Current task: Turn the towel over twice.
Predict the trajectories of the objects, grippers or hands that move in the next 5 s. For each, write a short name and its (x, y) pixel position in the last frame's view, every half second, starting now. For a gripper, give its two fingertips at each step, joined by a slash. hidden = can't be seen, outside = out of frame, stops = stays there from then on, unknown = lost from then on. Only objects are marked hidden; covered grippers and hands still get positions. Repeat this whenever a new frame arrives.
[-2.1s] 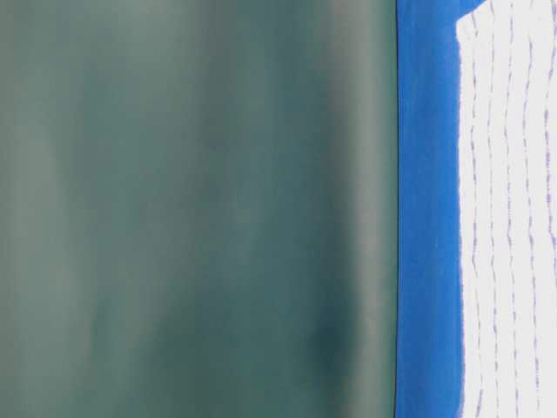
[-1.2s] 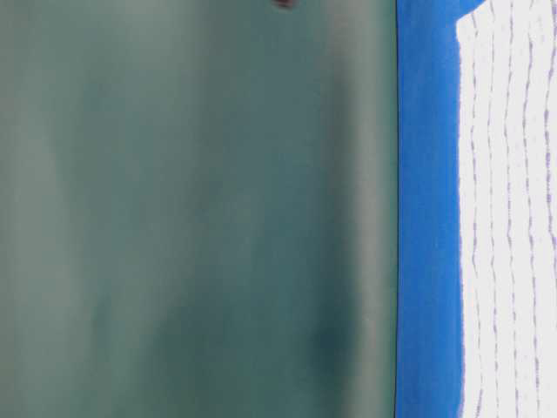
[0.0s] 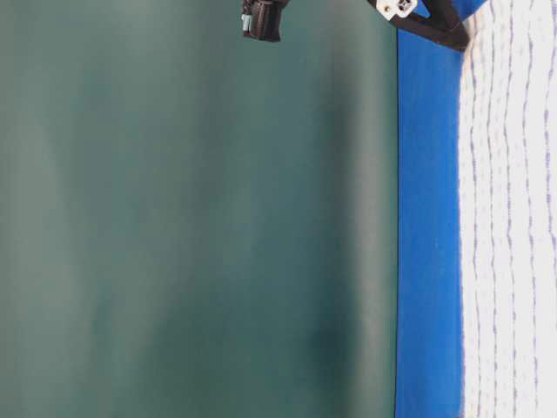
white towel with blue stripes: (533, 218) (533, 218) (505, 218) (396, 218) (347, 219) (299, 219) (416, 214) (502, 218) (525, 218) stops
left gripper: outside outside (393, 408)/(395, 412) (236, 390)/(237, 395) (197, 394)/(198, 399) (159, 398)/(161, 403) outside outside outside outside outside
right gripper: (463, 50)/(468, 43) (460, 48)/(464, 43) (413, 44)/(416, 38) (267, 40)/(269, 36) (215, 32)/(218, 27) (165, 23)/(167, 18) outside outside outside outside outside

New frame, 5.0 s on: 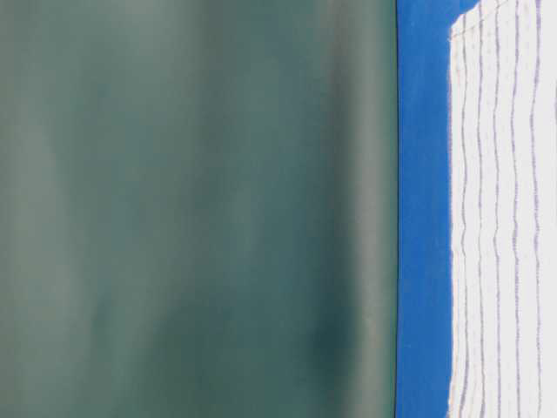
white towel with blue stripes: (526, 218) (526, 218) (526, 218) (526, 218) (526, 218) (526, 218) (526, 218) (525, 218) (501, 217) (386, 213) (283, 211)
left gripper: outside outside outside outside outside outside (450, 405)/(460, 413) (443, 413)/(448, 416) (396, 401)/(400, 405) (240, 374)/(243, 379) (149, 382)/(153, 386)
right gripper: outside outside outside outside outside (412, 34)/(419, 28) (454, 49)/(459, 42) (449, 47)/(453, 42) (409, 44)/(413, 39) (252, 40)/(256, 35) (148, 27)/(153, 23)

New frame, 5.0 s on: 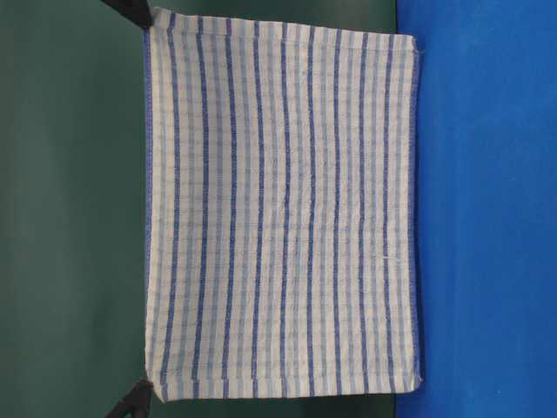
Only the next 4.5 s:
white towel with blue stripes: (282, 211) (323, 210) (451, 210) (516, 216) (523, 215) stops
left gripper: (147, 381)/(151, 386) (185, 386)/(189, 390) outside outside outside outside outside outside outside outside
right gripper: (147, 28)/(151, 24) (180, 18)/(184, 14) outside outside outside outside outside outside outside outside

